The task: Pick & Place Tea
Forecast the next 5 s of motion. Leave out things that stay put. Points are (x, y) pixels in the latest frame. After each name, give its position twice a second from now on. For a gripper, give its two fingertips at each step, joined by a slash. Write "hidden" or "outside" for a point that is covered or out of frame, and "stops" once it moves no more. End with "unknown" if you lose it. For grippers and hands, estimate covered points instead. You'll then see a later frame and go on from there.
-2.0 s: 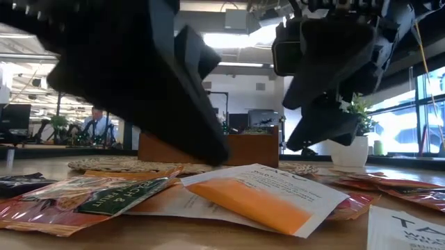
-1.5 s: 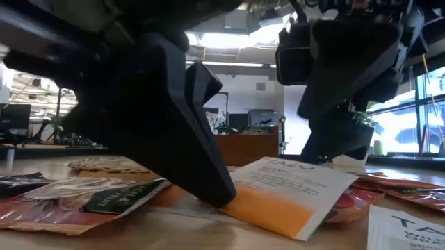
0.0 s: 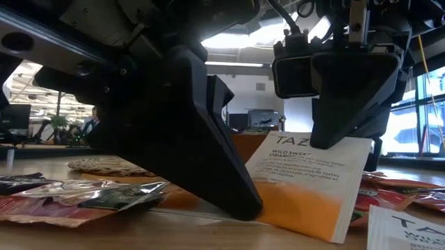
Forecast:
white and orange Tazo tea packet: (306, 184) (296, 166) (273, 103) hidden hidden hidden hidden hidden (213, 1) (183, 50) (179, 92)
white and peach Tazo tea packet: (226, 204) (236, 197) stops
robot's left gripper: (246, 223)/(245, 224) (221, 97)/(221, 97) outside outside outside outside outside outside outside (186, 31)/(186, 31) (180, 89)/(180, 89)
robot's right gripper: (320, 148)/(320, 149) (312, 118)/(312, 120) (279, 44)/(279, 45) outside outside outside outside outside outside outside outside

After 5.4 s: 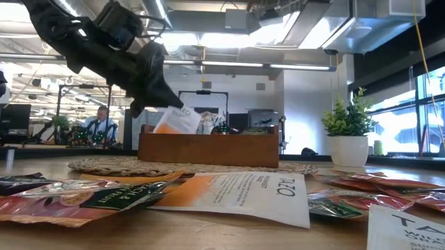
white and orange Tazo tea packet: (177, 126) (176, 133) (176, 139) stops
red-orange peach tea packet: (398, 183) (398, 183) (398, 183) (398, 183) (398, 183) (398, 183) (398, 183) (398, 183) (401, 180) (404, 176) (405, 173)
white and peach Tazo tea packet: (238, 196) (238, 196) (238, 196) (238, 196) (238, 196) (238, 196) (238, 196) (238, 196) (238, 187) stops
robot's left gripper: (183, 107)/(183, 107) (182, 112)/(182, 112) (183, 110)/(186, 104) (197, 32)/(196, 22) outside (325, 43)/(339, 23) (369, 122)/(391, 110) (356, 158)/(376, 150) (363, 181)/(384, 174) (361, 185)/(382, 178) (362, 187)/(382, 181)
robot's right gripper: outside outside outside outside outside (400, 29)/(394, 51) (402, 116)/(400, 128) (367, 121)/(371, 142) (374, 149)/(376, 169) (394, 159)/(395, 177) (389, 160)/(389, 166)

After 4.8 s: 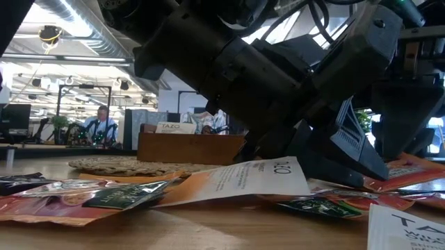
red-orange peach tea packet: (404, 173) (406, 174) (308, 53) (237, 71) (209, 112) (216, 129) (216, 137) stops
white and peach Tazo tea packet: (238, 182) (238, 190) (238, 194) stops
robot's left gripper: (361, 185)/(382, 179) (362, 181)/(383, 174) outside outside outside outside outside outside (299, 35)/(307, 19) (324, 130)/(339, 121) (319, 182)/(333, 178)
robot's right gripper: (389, 156)/(389, 168) (390, 161)/(390, 162) (313, 42)/(313, 43) (245, 65)/(245, 65) (215, 105)/(216, 105) (221, 115)/(221, 115) (220, 114)/(222, 116) (249, 64)/(251, 71) (337, 60)/(334, 73) (358, 111)/(360, 124) (339, 123)/(347, 146)

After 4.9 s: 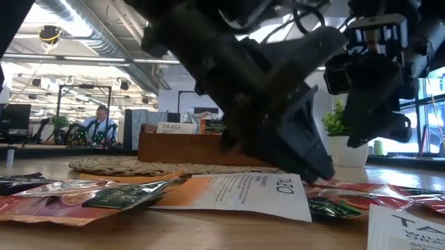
robot's left gripper: (316, 178)/(330, 174) (317, 185)/(330, 183) (313, 187)/(326, 185) (313, 187)/(326, 185) (318, 82)/(327, 62) outside outside outside outside outside (226, 17)/(226, 16)
robot's right gripper: (345, 126)/(352, 146) (365, 159)/(373, 181) (337, 159)/(347, 186) (341, 170)/(343, 177) (335, 124)/(335, 124) (354, 18)/(354, 19) outside outside outside outside outside

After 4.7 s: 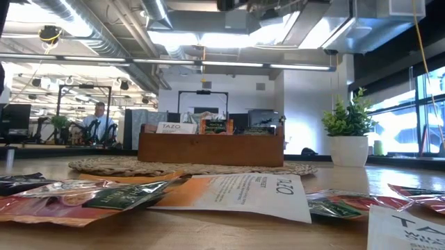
red-orange peach tea packet: hidden hidden (213, 96) (209, 120) (212, 125) (212, 126) (212, 133) (212, 139) stops
robot's left gripper: outside (212, 56)/(212, 56) (205, 88)/(205, 88) (207, 110)/(207, 110) (206, 115)/(206, 115) (208, 114)/(208, 114) (207, 116)/(207, 114) (245, 60)/(245, 52) (370, 51)/(383, 30) outside (438, 194)/outside
robot's right gripper: outside outside outside outside outside outside outside/(309, 0) outside/(355, 1) outside outside outside

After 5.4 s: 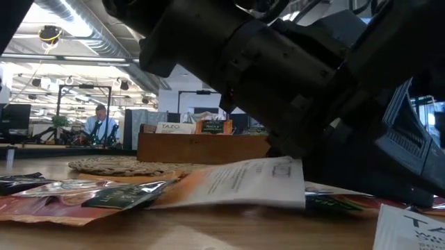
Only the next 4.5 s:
red-orange peach tea packet: (437, 203) (437, 203) (437, 203) (437, 202) (421, 182) (396, 151) (371, 119) (271, 34) (228, 85) (211, 113)
white and peach Tazo tea packet: (236, 185) (236, 190) (236, 192) (237, 198) (237, 201) (236, 203) stops
robot's left gripper: (432, 204)/outside (426, 206)/outside (424, 208)/outside (420, 207)/outside (422, 205)/outside (417, 168)/(441, 161) outside outside outside outside
robot's right gripper: outside outside outside outside outside outside (421, 108)/(421, 108) (289, 29)/(289, 29) (242, 75)/(242, 75) (223, 101)/(223, 101)

